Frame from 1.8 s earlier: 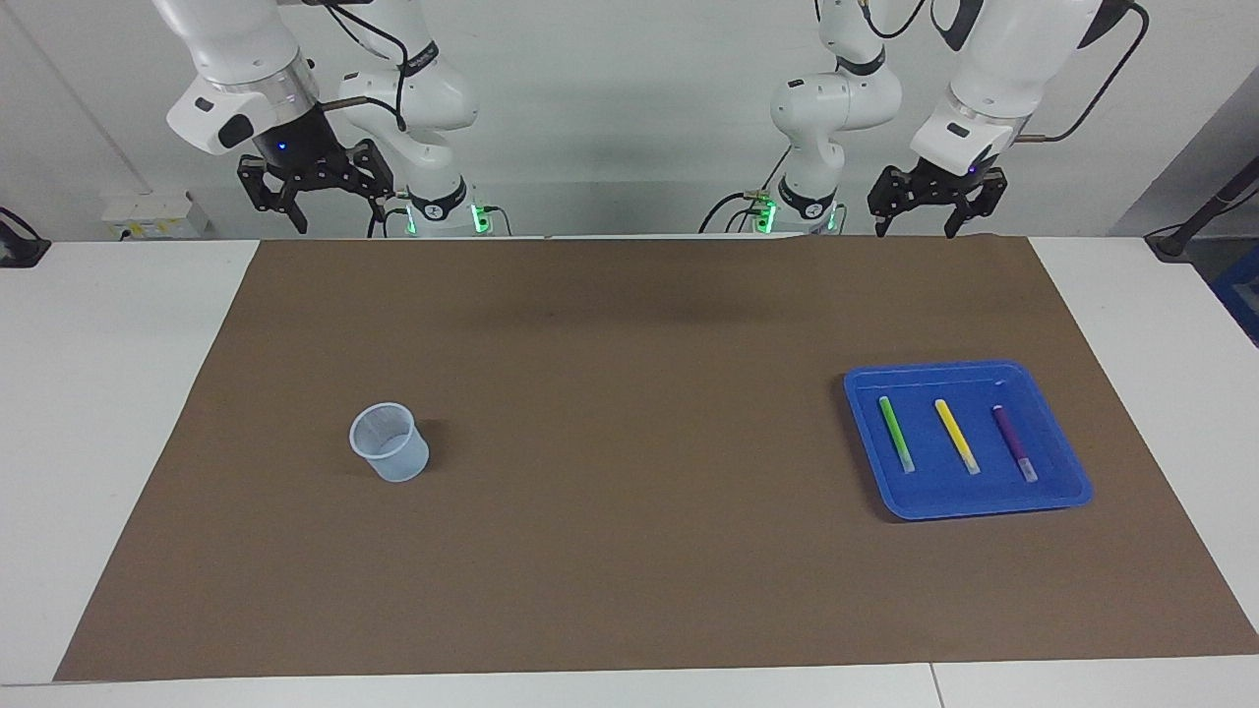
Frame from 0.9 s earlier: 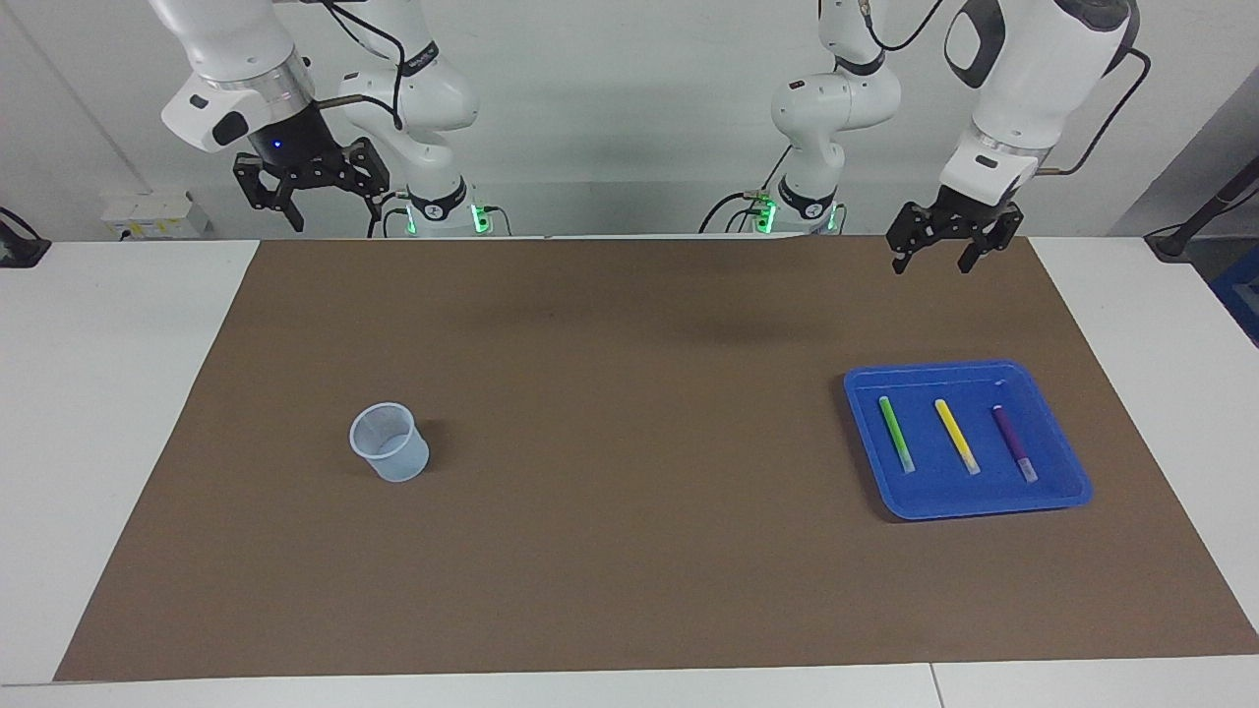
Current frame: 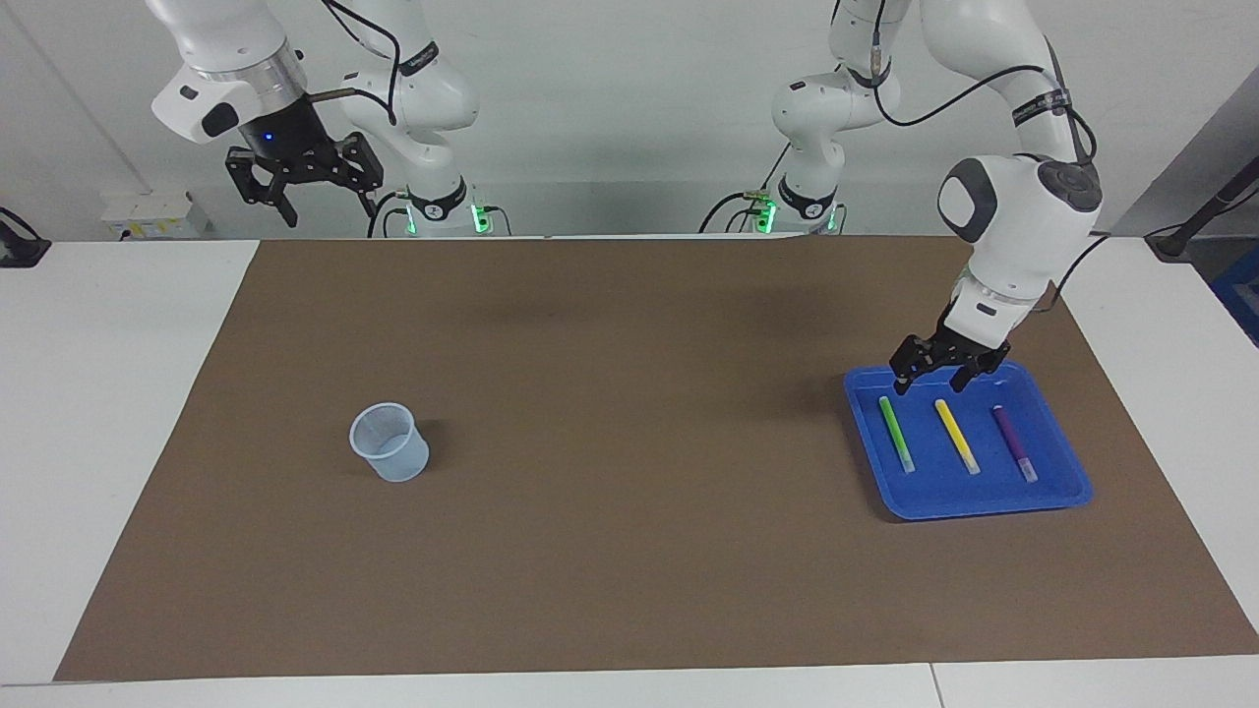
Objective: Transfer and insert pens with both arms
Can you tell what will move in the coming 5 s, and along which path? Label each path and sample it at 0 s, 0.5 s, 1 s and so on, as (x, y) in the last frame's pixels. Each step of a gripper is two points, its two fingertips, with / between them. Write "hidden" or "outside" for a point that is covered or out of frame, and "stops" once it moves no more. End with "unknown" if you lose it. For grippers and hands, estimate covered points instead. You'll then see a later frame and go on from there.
robot's left gripper: (902, 392)/(954, 389) (900, 423)/(947, 419) (900, 441)/(945, 439) (913, 443)/(961, 445) (909, 436)/(952, 433) (899, 450)/(931, 446) (894, 448)/(919, 445) (892, 446)/(910, 444) (896, 446)/(905, 445) (908, 438)/(917, 437) (904, 423)/(912, 422)
robot's right gripper: (296, 221)/(369, 212) (296, 221)/(369, 212) (296, 221)/(369, 212) (298, 219)/(370, 210) (301, 217)/(373, 207) (303, 217)/(374, 207) (311, 215)/(380, 205) (312, 215)/(381, 205) (312, 216)/(381, 205) (318, 216)/(387, 204) (343, 225)/(409, 208)

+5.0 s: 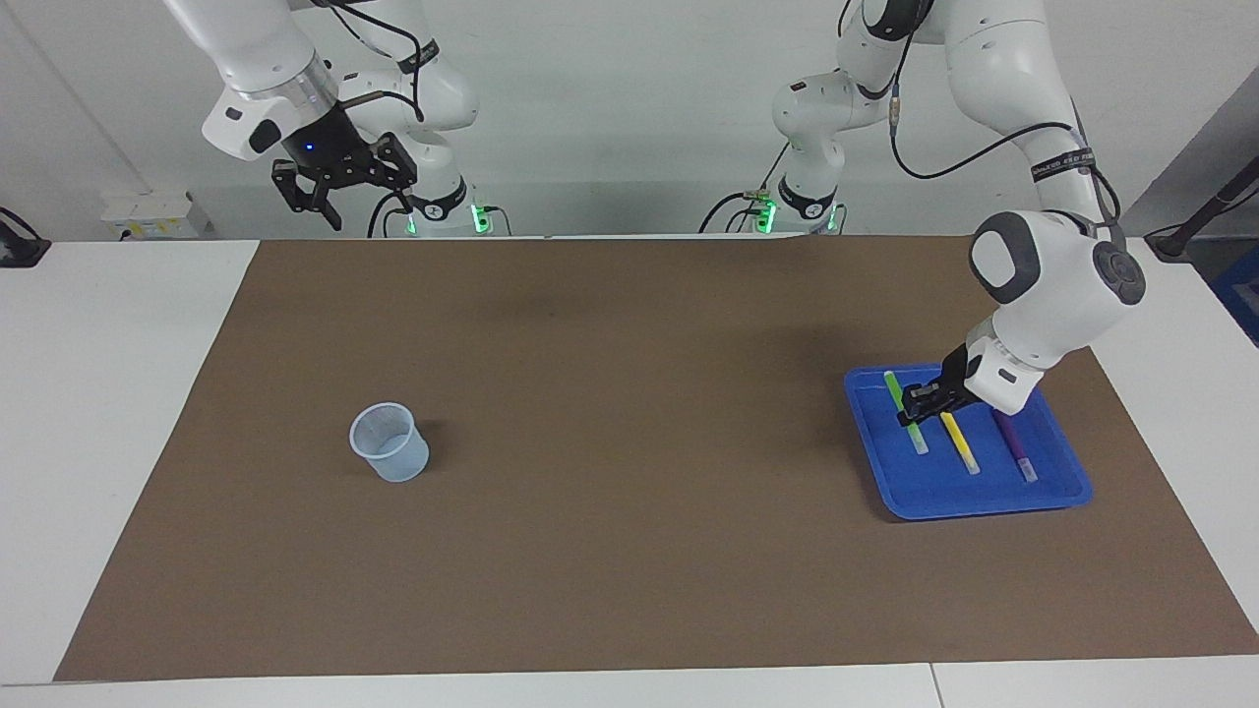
green pen: (905, 411) (844, 395) (784, 380) (746, 386) (708, 382) (686, 370) (678, 363) (671, 358) stops
robot's left gripper: (905, 424)/(913, 423) (847, 403)/(852, 398) (789, 393)/(792, 387) (755, 402)/(755, 393) (709, 395)/(708, 385) (691, 382)/(691, 373) (677, 374)/(678, 364) (675, 372)/(675, 362) (674, 371)/(674, 362) (675, 372)/(675, 362) (660, 378)/(663, 352)
robot's right gripper: (341, 224)/(408, 208) (399, 239)/(459, 222) (494, 264)/(547, 248) (571, 294)/(624, 274) (610, 325)/(662, 306) (625, 340)/(676, 321) (633, 351)/(675, 336) (641, 352)/(671, 342) (647, 352)/(665, 346) stops

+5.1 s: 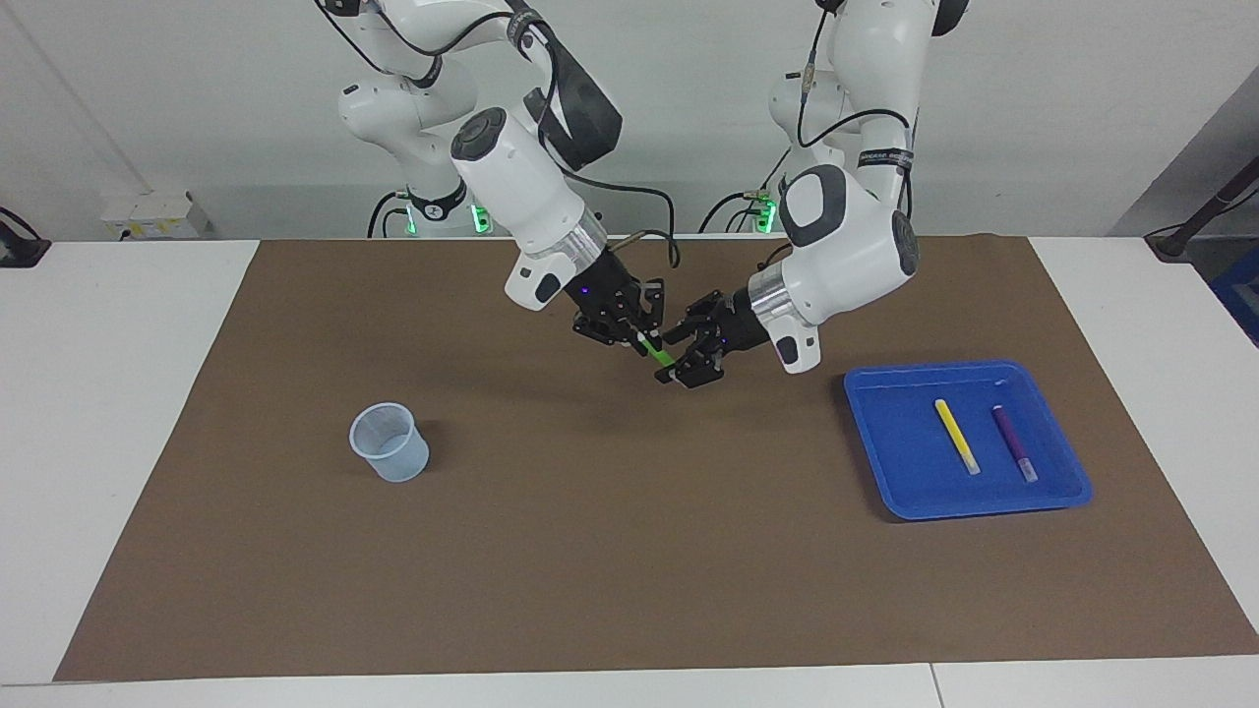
green pen: (659, 354) (593, 367) (499, 381) (384, 396) (363, 414) (379, 432) (390, 441) stops
robot's left gripper: (660, 379)/(665, 345) (683, 389)/(693, 346) (721, 383)/(757, 356) (767, 391)/(812, 374) (855, 418)/(904, 405) (902, 427)/(952, 412) (952, 456)/(1005, 448) (951, 460)/(1000, 458) (948, 456)/(990, 454) (946, 452)/(983, 450) (956, 448)/(965, 448)
robot's right gripper: (646, 352)/(658, 347) (594, 359)/(607, 355) (486, 380)/(500, 377) (356, 390)/(370, 386) (342, 398)/(357, 394) (356, 420)/(370, 416) (330, 420)/(390, 403) (305, 355)/(375, 336) (289, 292)/(362, 275) (280, 289)/(353, 273) (281, 275)/(352, 258)

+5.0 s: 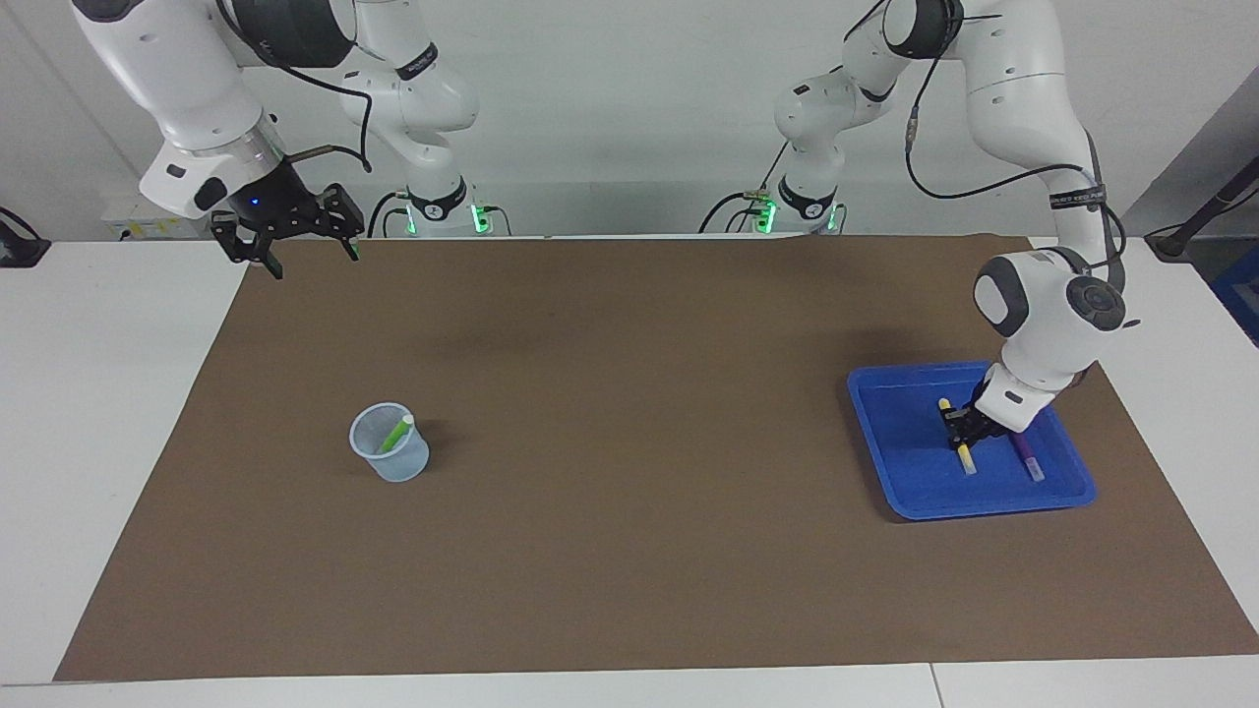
yellow pen: (956, 435) (945, 423) (908, 405) (847, 390) (798, 380) (748, 370) (718, 370) (688, 366) (667, 359) stops
robot's left gripper: (956, 448)/(965, 447) (952, 433)/(961, 433) (924, 420)/(932, 418) (847, 401)/(853, 397) (791, 394)/(794, 387) (758, 384)/(759, 376) (716, 384)/(716, 376) (684, 379)/(685, 370) (672, 374)/(672, 366) stops
robot's right gripper: (282, 273)/(352, 256) (290, 270)/(359, 251) (293, 270)/(361, 251) (354, 278)/(416, 260) (484, 309)/(539, 292) (576, 321)/(629, 307) (626, 322)/(678, 307) (631, 332)/(683, 318) (640, 341)/(677, 332) (642, 344)/(670, 337) (637, 348)/(662, 342)

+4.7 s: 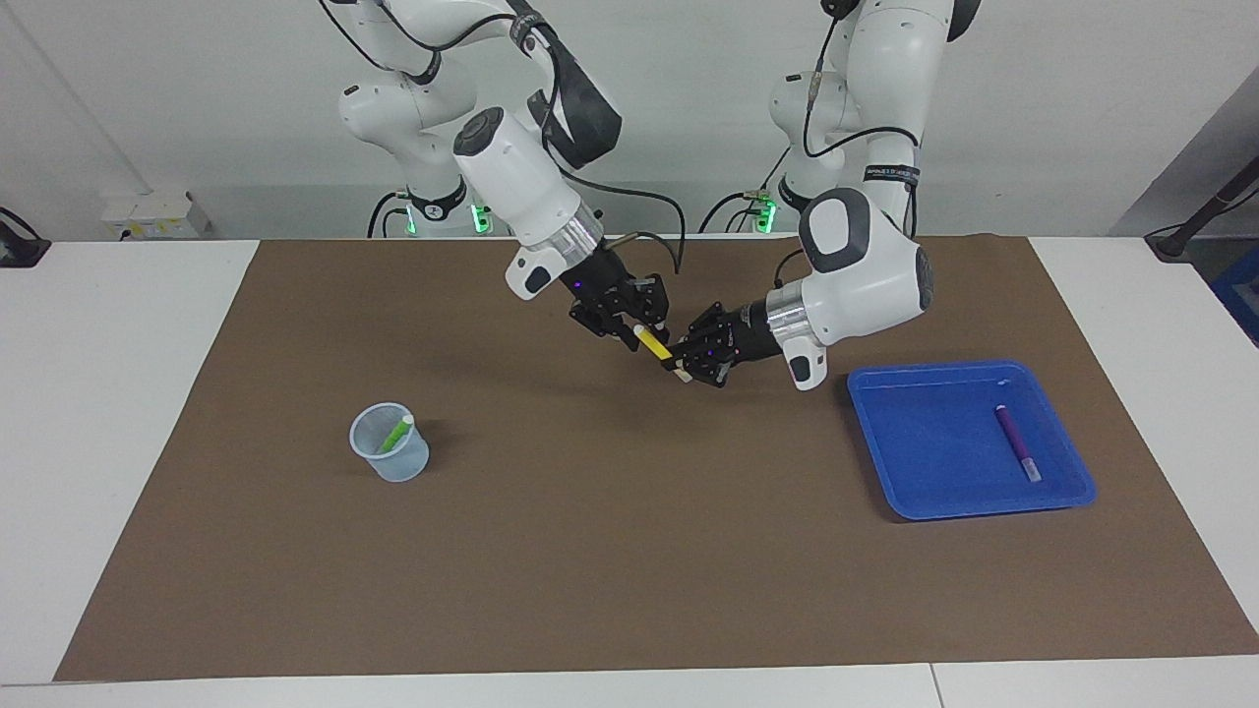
yellow pen: (663, 354) (663, 354) (663, 354) (656, 352) (542, 369) (400, 382) (349, 396) (363, 408) (379, 424) (380, 439) (380, 441)
robot's left gripper: (666, 368)/(667, 359) (666, 367)/(667, 359) (666, 368)/(667, 359) (661, 374)/(665, 348) (677, 377)/(687, 334) (722, 383)/(754, 354) (820, 398)/(864, 381) (898, 410)/(947, 397) (957, 421)/(1008, 412) (1000, 445)/(1053, 438) (1016, 458)/(1066, 451)
robot's right gripper: (638, 347)/(666, 340) (640, 348)/(660, 343) (645, 348)/(655, 345) (627, 350)/(638, 347) (530, 367)/(542, 364) (377, 378)/(391, 374) (341, 401)/(354, 396) (348, 402)/(361, 397) (349, 411)/(375, 404) (317, 371)/(384, 357) (305, 305)/(374, 290)

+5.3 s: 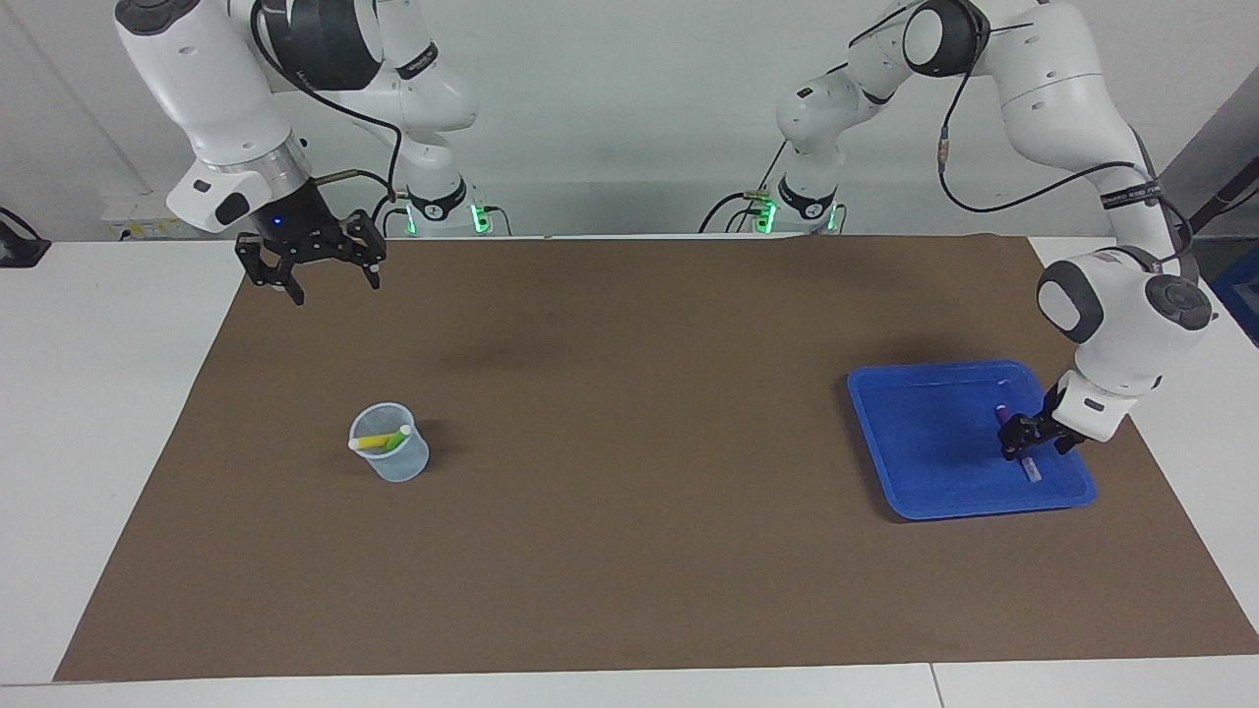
purple pen: (1017, 442) (1017, 442) (1017, 442) (1017, 442) (1017, 442) (1010, 427) (958, 422) (928, 413) (872, 403) (802, 399) (749, 397)
robot's left gripper: (1010, 456)/(1059, 450) (1004, 452)/(1044, 447) (1006, 449)/(1043, 444) (1006, 448)/(1031, 445) (1012, 447)/(1021, 446) (1006, 429)/(1016, 429) (953, 427)/(961, 426) (917, 417)/(923, 413) (861, 411)/(864, 405) (799, 407)/(802, 401) (747, 407)/(748, 399)
robot's right gripper: (304, 299)/(374, 285) (321, 299)/(390, 283) (327, 298)/(396, 282) (349, 297)/(416, 279) (360, 296)/(426, 277) (364, 294)/(430, 274) (368, 293)/(433, 272) (399, 286)/(461, 264) (480, 282)/(536, 262) (541, 317)/(594, 298) (613, 359)/(667, 343)

